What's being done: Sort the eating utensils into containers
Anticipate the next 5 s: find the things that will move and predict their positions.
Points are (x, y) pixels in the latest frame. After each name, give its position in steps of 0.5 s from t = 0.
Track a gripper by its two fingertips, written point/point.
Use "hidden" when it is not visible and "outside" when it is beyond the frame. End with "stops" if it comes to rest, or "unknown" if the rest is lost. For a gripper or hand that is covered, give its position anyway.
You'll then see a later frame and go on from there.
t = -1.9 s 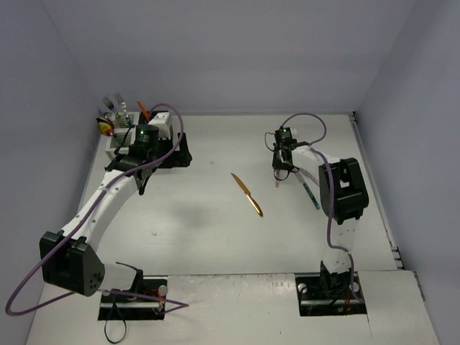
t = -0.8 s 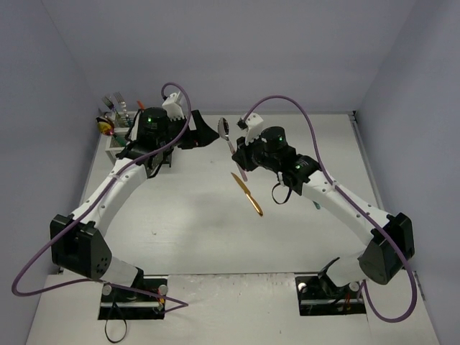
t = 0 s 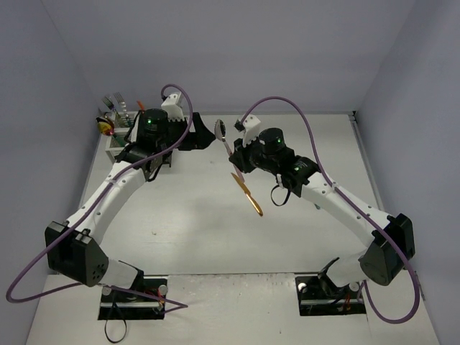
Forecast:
pink-handled spoon: (229, 149) (229, 149) (229, 150) (229, 150) (210, 143) (141, 129) (112, 127) hidden hidden hidden hidden
robot's left gripper: (195, 136)/(214, 136) (200, 128)/(217, 130) (217, 130)/(227, 131) (222, 128)/(224, 129) (209, 123)/(212, 123) (117, 100)/(120, 100) (96, 96)/(100, 97) (106, 117)/(112, 117) (84, 115)/(111, 109) (128, 133)/(155, 126) (142, 150)/(169, 144)
robot's right gripper: (230, 158)/(232, 156) (230, 158)/(232, 157) (229, 159)/(231, 158) (229, 160)/(231, 158) (221, 164)/(240, 151) (237, 161)/(260, 149) (240, 163)/(262, 152) (241, 168)/(262, 157) (241, 187)/(259, 179) (244, 197)/(254, 193) (245, 199)/(250, 197)

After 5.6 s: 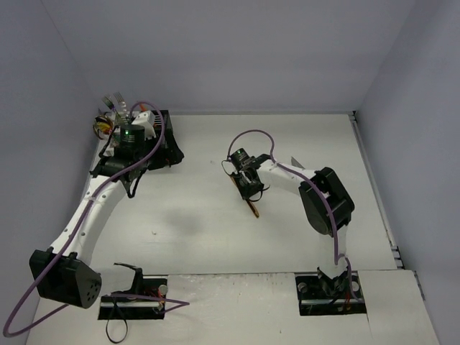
gold knife: (244, 196) (233, 171) (227, 166) (224, 160) (219, 156) (157, 127) hidden hidden (159, 129) hidden hidden
robot's left gripper: (158, 160)/(183, 155) (187, 158)/(209, 151) (210, 149)/(225, 146) (223, 149)/(225, 149) (217, 144)/(219, 144) (151, 104)/(153, 104) (148, 108)/(150, 108) (151, 121)/(155, 122) (140, 114)/(162, 115) (167, 137)/(190, 139) (177, 153)/(198, 154)
robot's right gripper: (244, 199)/(246, 198) (232, 172)/(234, 171) (226, 168)/(229, 167) (225, 165)/(227, 163) (218, 165)/(234, 157) (250, 157)/(275, 152) (261, 166)/(287, 162) (279, 176)/(306, 176) (292, 181)/(317, 185) (292, 188)/(315, 192) (287, 187)/(297, 188)

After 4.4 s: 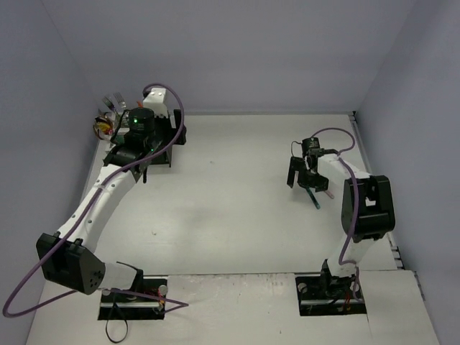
teal-handled knife: (305, 186) (302, 185) (269, 189) (233, 178) (224, 165) (223, 161) (211, 150) hidden hidden (156, 134) hidden
robot's left gripper: (160, 127)/(184, 128) (175, 152)/(196, 153) (183, 156)/(204, 156) (196, 156)/(216, 153) (209, 147)/(226, 143) (221, 147)/(222, 146) (209, 136)/(210, 136) (141, 98)/(143, 98) (148, 112)/(150, 113) (138, 116)/(158, 117) (154, 134)/(175, 135)
robot's right gripper: (293, 187)/(316, 190) (290, 187)/(305, 189) (268, 191)/(270, 191) (235, 186)/(238, 185) (224, 171)/(226, 170) (224, 171)/(226, 169) (227, 166)/(246, 157) (255, 160)/(279, 154) (272, 161)/(299, 159) (295, 168)/(320, 170) (300, 174)/(324, 178)

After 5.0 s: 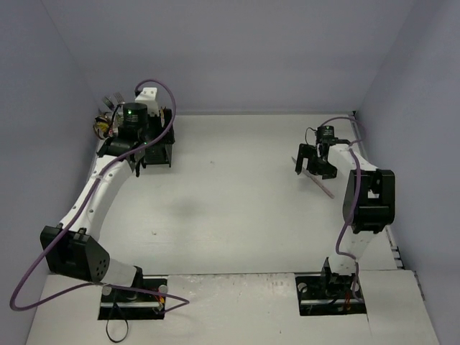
pink-handled knife: (313, 178) (311, 181) (299, 179) (289, 175) (251, 168) (227, 160) (218, 157) (211, 155) (172, 131) (161, 121) hidden
robot's left gripper: (151, 132)/(173, 132) (163, 149)/(183, 150) (168, 150)/(188, 151) (175, 152)/(195, 152) (187, 151)/(206, 148) (202, 143)/(219, 138) (213, 144)/(220, 142) (218, 143)/(219, 143) (171, 117)/(173, 118) (149, 100)/(151, 101) (146, 113)/(154, 114)
robot's right gripper: (299, 174)/(323, 178) (302, 178)/(324, 182) (285, 193)/(301, 194) (287, 194)/(290, 194) (261, 195)/(263, 194) (236, 181)/(238, 180) (230, 182)/(232, 180) (223, 183)/(237, 175) (240, 168)/(264, 158) (258, 169)/(284, 162) (264, 170)/(291, 164)

